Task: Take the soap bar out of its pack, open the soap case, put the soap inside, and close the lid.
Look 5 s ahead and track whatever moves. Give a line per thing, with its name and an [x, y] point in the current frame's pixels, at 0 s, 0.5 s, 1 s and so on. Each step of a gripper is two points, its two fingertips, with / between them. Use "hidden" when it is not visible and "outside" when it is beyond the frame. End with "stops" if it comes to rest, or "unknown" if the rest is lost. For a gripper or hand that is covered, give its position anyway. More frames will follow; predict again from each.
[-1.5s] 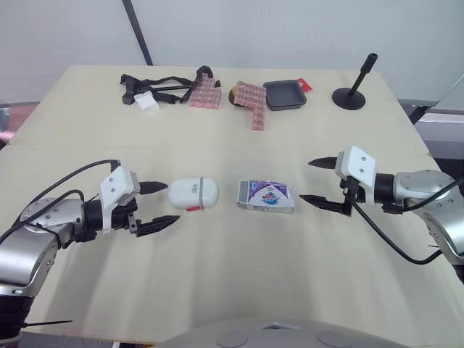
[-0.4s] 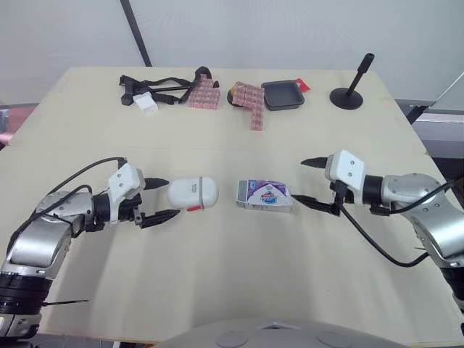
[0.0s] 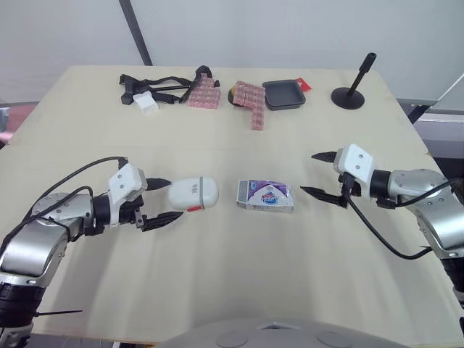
purple and white soap pack: [265, 196] [265, 196] [265, 196] [267, 196] [270, 197] [275, 197] [289, 192] [306, 191] [335, 180] [366, 166] [378, 171]
left gripper: [172, 182]/[183, 212] [170, 185]/[182, 216] [168, 189]/[181, 219] [167, 191]/[180, 221] [167, 190]/[180, 222] [166, 189]/[179, 221] [168, 186]/[181, 218] [168, 186]/[181, 217] [170, 187]/[182, 218] [171, 183]/[183, 214] [173, 183]/[184, 213]
right gripper: [311, 157]/[299, 186] [300, 166]/[292, 197] [289, 176]/[285, 208] [284, 182]/[282, 213] [288, 184]/[284, 212] [294, 184]/[290, 210] [310, 179]/[307, 204] [328, 178]/[325, 203] [358, 173]/[352, 196] [384, 163]/[374, 185] [392, 168]/[377, 191]

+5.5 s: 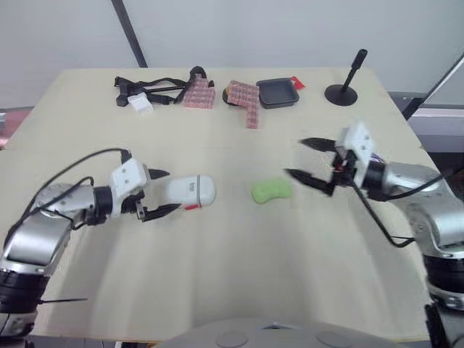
white soap case body: [187, 193] [187, 193] [187, 193] [187, 193] [188, 192] [191, 191] [192, 193] [197, 198] [208, 209] [217, 212] [222, 210]
white soap case lid: [210, 191] [210, 191] [210, 191] [210, 191] [212, 191] [216, 190] [217, 191] [223, 195] [235, 206] [244, 210] [248, 208]
left gripper: [170, 173]/[181, 204] [158, 173]/[170, 203] [160, 171]/[171, 201] [173, 172]/[177, 203] [189, 174]/[189, 204] [193, 176]/[193, 207] [193, 177]/[194, 209] [196, 181]/[199, 216] [207, 191]/[212, 228] [216, 195]/[221, 232] [221, 193]/[226, 230]
right gripper: [299, 141]/[284, 170] [288, 146]/[276, 179] [263, 158]/[254, 192] [255, 161]/[247, 194] [258, 165]/[248, 198] [261, 166]/[251, 198] [267, 167]/[255, 190] [272, 176]/[259, 184] [264, 193]/[254, 198] [251, 202]/[243, 203] [244, 204]/[237, 204]

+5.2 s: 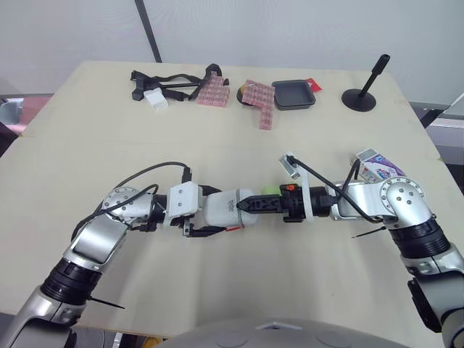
white soap case body: [223, 209] [223, 205] [224, 202] [221, 202] [219, 202] [216, 202] [217, 203] [218, 205] [220, 208] [216, 209] [214, 203]
white soap case lid: [249, 207] [249, 202] [250, 199] [247, 199] [244, 199] [241, 199] [243, 200] [245, 202] [253, 203] [269, 196] [306, 186]
left gripper: [222, 191]/[227, 228] [223, 188]/[228, 225] [224, 184]/[229, 222] [221, 184]/[227, 222] [219, 184]/[225, 221] [216, 184]/[223, 221] [218, 186]/[223, 223] [219, 187]/[224, 224] [219, 190]/[224, 227] [214, 191]/[219, 228] [211, 186]/[216, 221]
right gripper: [243, 205]/[236, 205] [246, 202]/[240, 201] [247, 199]/[242, 198] [247, 200]/[242, 199] [247, 201]/[241, 201] [246, 202]/[241, 202] [245, 202]/[239, 202] [243, 203]/[236, 201] [249, 203]/[243, 202] [264, 196]/[259, 194] [299, 188]/[295, 186]

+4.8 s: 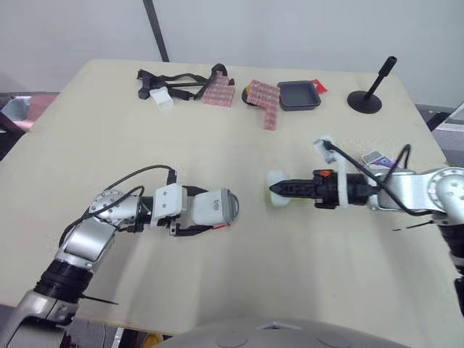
white soap case body: [212, 208] [217, 195] [220, 194] [220, 194] [215, 194] [209, 193] [213, 194] [220, 195] [223, 198] [220, 197] [206, 196]
white soap case lid: [278, 189] [349, 183] [363, 204] [363, 204] [357, 203] hidden hidden hidden hidden hidden hidden
grey ribbed soap tray: [218, 207] [222, 195] [224, 194] [224, 194] [221, 194] [217, 193] [221, 194] [228, 196] [232, 199] stops
left gripper: [209, 191]/[214, 227] [215, 179]/[219, 213] [218, 178]/[221, 212] [218, 177]/[221, 211] [214, 178]/[217, 212] [209, 175]/[211, 210] [213, 176]/[215, 210] [220, 178]/[218, 210] [223, 181]/[222, 213] [220, 180]/[219, 212] [205, 179]/[205, 211]
right gripper: [273, 189]/[269, 188] [338, 186]/[334, 184] [352, 199]/[349, 202] [350, 194]/[334, 207] [317, 174]/[309, 210] [295, 168]/[286, 203] [289, 173]/[278, 206] [285, 175]/[276, 207] [283, 173]/[275, 205] [282, 169]/[274, 200] [282, 170]/[274, 201]

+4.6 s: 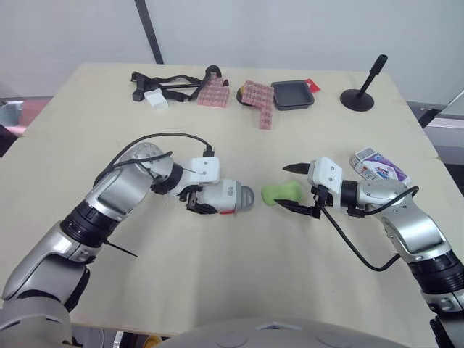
white soap case body: [219, 196] [203, 195] [186, 194] stops
left gripper: [220, 180]/[219, 212] [202, 179]/[202, 211] [183, 178]/[185, 210] [179, 177]/[179, 209] [175, 175]/[173, 208] [175, 176]/[175, 211] [178, 178]/[183, 215] [177, 181]/[182, 218] [169, 181]/[174, 217] stops
right gripper: [282, 168]/[273, 199] [282, 170]/[274, 202] [281, 173]/[275, 204] [282, 173]/[276, 205] [283, 173]/[277, 206] [281, 172]/[277, 205] [278, 170]/[277, 202] [278, 175]/[278, 207] [275, 177]/[274, 205] [276, 180]/[275, 202] [272, 181]/[272, 199]

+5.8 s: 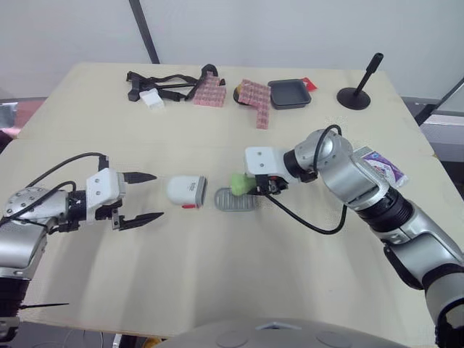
green soap bar: [251, 183] [240, 194] [236, 195] stops
white soap case body: [186, 191] [186, 191] [186, 191] [186, 191] [186, 191] [186, 191] [186, 191] [186, 192] [185, 194] [181, 198] [178, 201]
left gripper: [157, 178]/[165, 212] [149, 178]/[157, 212] [152, 174]/[160, 210] [158, 171]/[164, 207] [168, 171]/[172, 206] [179, 173]/[179, 205] [186, 175]/[184, 208] [186, 176]/[185, 208] [184, 178]/[183, 209] [180, 181]/[179, 213] [177, 183]/[177, 216]
right gripper: [249, 175]/[247, 194] [240, 186]/[240, 204] [236, 185]/[235, 207] [242, 167]/[242, 198] [249, 163]/[244, 195] [255, 163]/[246, 195] [261, 165]/[250, 196] [263, 172]/[253, 204] [261, 177]/[253, 209] [255, 181]/[249, 212] [251, 183]/[246, 213]

